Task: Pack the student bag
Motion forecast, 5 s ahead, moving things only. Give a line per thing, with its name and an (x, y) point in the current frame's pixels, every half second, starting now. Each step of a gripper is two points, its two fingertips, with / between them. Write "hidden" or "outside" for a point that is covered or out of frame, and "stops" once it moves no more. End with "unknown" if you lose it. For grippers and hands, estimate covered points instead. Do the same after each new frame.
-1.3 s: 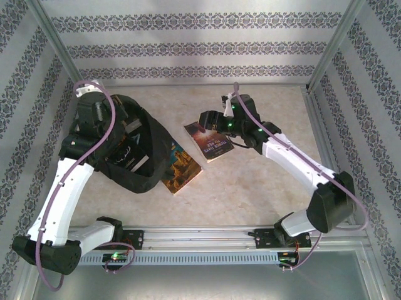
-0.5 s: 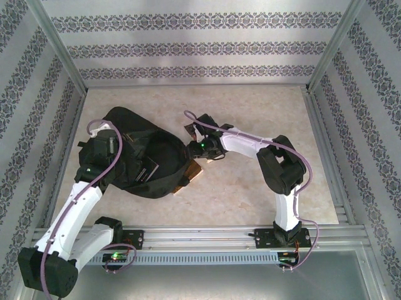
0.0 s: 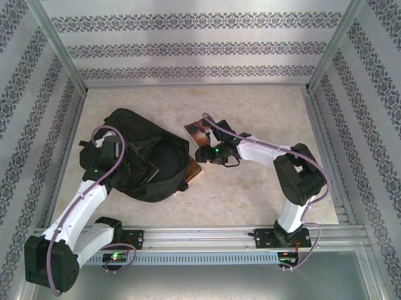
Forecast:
teal and orange geography book: (175, 165) (184, 167) (193, 168) (202, 170) (206, 174) (211, 178) (214, 176) (218, 172) (221, 168) (214, 158) (206, 146)
dark red Three Days to See book: (209, 138) (213, 137) (217, 136) (221, 135) (225, 134) (229, 133) stops
robot's left gripper: (131, 149)/(132, 148) (135, 159)/(136, 158) (136, 158)/(137, 157) (137, 157)/(146, 150) (176, 151)/(186, 151) (196, 165)/(204, 168) (193, 187)/(198, 189) (194, 188)/(196, 189) (198, 178)/(208, 181) (182, 152)/(194, 152) (200, 145)/(201, 144)
robot's right gripper: (197, 160)/(208, 161) (192, 169)/(197, 170) (193, 171)/(193, 171) (223, 175)/(223, 175) (230, 190)/(237, 192) (228, 177)/(238, 181) (221, 177)/(227, 180) (217, 173)/(222, 175) (228, 172)/(229, 172) (227, 154)/(227, 155) (219, 151)/(220, 151)

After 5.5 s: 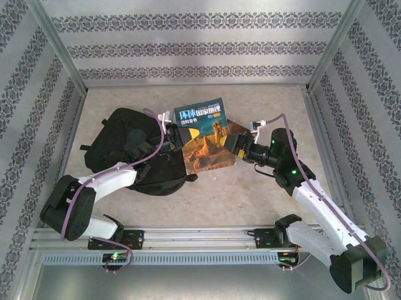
black backpack: (138, 152) (138, 152) (138, 152) (138, 152) (138, 152) (138, 152) (138, 152) (138, 152) (137, 151) (146, 154) (154, 159)
teal and orange geography book: (204, 136) (195, 112) (196, 114) (197, 114) (200, 117) (223, 131) (235, 145) (234, 152) (232, 153) (226, 148) (223, 149)
black book with white lettering: hidden hidden hidden hidden hidden hidden hidden hidden hidden (152, 168) (160, 173)
robot's left gripper: (198, 132)/(198, 132) (187, 111)/(187, 111) (187, 114)/(187, 113) (189, 114)/(189, 114) (193, 118)/(193, 117) (188, 126)/(195, 123) (156, 149)/(170, 149) (141, 139)/(155, 141) (145, 144)/(145, 144) (139, 131)/(140, 131) (151, 137)/(151, 137)
robot's right gripper: (221, 141)/(230, 147) (213, 136)/(216, 145) (212, 125)/(212, 129) (219, 121)/(219, 122) (213, 123)/(214, 124) (237, 129)/(238, 130) (244, 148)/(246, 149) (242, 151)/(243, 152) (240, 152)/(242, 152) (232, 146)/(234, 146) (235, 143)/(236, 144)

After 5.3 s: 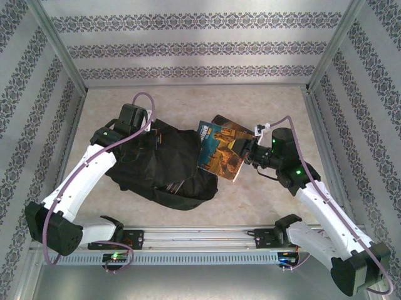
teal and orange geography book: (222, 151) (217, 148) (211, 148) (207, 149) (208, 167) (191, 171) (166, 163) (163, 168) (161, 172) stops
robot's left gripper: (158, 138)/(158, 138) (161, 133)/(174, 134) (185, 147)/(200, 149) (171, 142)/(172, 142) (165, 132)/(166, 133) (173, 133)/(173, 133) (175, 131)/(175, 131) (174, 131)/(174, 131) (184, 142)/(185, 142) (197, 173)/(209, 176) (194, 137)/(209, 140)
robot's right gripper: (229, 146)/(230, 147) (224, 143)/(224, 144) (219, 142)/(220, 143) (220, 145)/(220, 146) (219, 164)/(220, 165) (203, 164)/(204, 165) (169, 155)/(173, 156) (173, 158)/(188, 159) (215, 145)/(230, 149) (236, 120)/(252, 129) (230, 123)/(245, 128)

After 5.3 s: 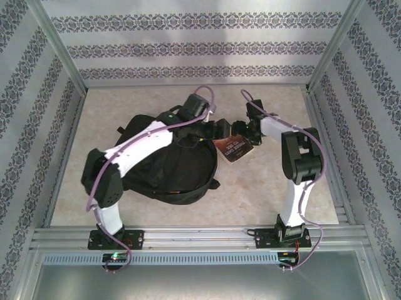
dark red Three Days to See book: (229, 141) (229, 144) (229, 146) (230, 147) (230, 146) (227, 146) (224, 148) (225, 142) (221, 135) (212, 131) (207, 128)
robot's left gripper: (210, 135)/(227, 133) (220, 136)/(240, 129) (196, 151)/(216, 145) (199, 147)/(214, 140) (207, 145)/(215, 141) (207, 145)/(213, 142) (204, 147)/(210, 145) (200, 148)/(211, 144) (192, 125)/(207, 122) (195, 124)/(200, 121) (196, 116)/(196, 116)
robot's right gripper: (233, 134)/(247, 140) (237, 142)/(247, 151) (238, 135)/(249, 143) (232, 135)/(244, 142) (233, 135)/(242, 142) (230, 132)/(238, 140) (217, 144)/(224, 150) (225, 148)/(227, 149) (224, 128)/(225, 129) (208, 133)/(209, 134) (212, 133)/(213, 133)

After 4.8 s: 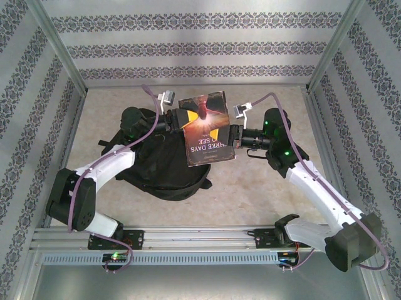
dark red Three Days to See book: (207, 129) (204, 126) (201, 123) (210, 125) (228, 133) (247, 142) (248, 150) (246, 152) (242, 152) (225, 153) (208, 154)
robot's left gripper: (197, 117)/(197, 115) (196, 117)/(195, 116) (186, 114)/(186, 113) (187, 115)/(187, 114) (185, 125)/(189, 122) (191, 163)/(201, 168) (191, 174)/(200, 180) (192, 178)/(196, 181) (188, 164)/(188, 165) (168, 149)/(169, 150) (164, 150)/(177, 154)
robot's right gripper: (211, 134)/(211, 134) (214, 129)/(218, 131) (219, 139)/(224, 142) (210, 127)/(211, 130) (223, 131)/(224, 132) (254, 145)/(255, 146) (253, 151)/(254, 152) (252, 154)/(253, 155) (248, 153)/(249, 154) (223, 152)/(224, 153) (205, 153)/(206, 154)

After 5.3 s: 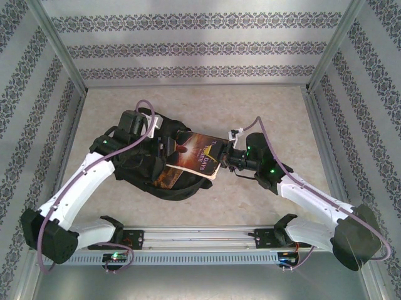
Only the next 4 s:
dark red Three Days to See book: (197, 154) (191, 157) (184, 159) (168, 162) (158, 163) (160, 163) hidden hidden hidden
robot's left gripper: (160, 145)/(174, 146) (173, 135)/(173, 135) (168, 129)/(169, 129) (170, 129)/(170, 129) (170, 129)/(171, 128) (175, 134)/(183, 132) (151, 126)/(165, 120) (119, 167)/(135, 156) (110, 185)/(125, 171)
robot's right gripper: (205, 152)/(206, 153) (207, 155)/(208, 156) (200, 164)/(201, 164) (161, 151)/(163, 151) (172, 152)/(179, 153) (199, 153)/(202, 152) (173, 174)/(175, 171) (158, 185)/(163, 182) (152, 185)/(157, 182)

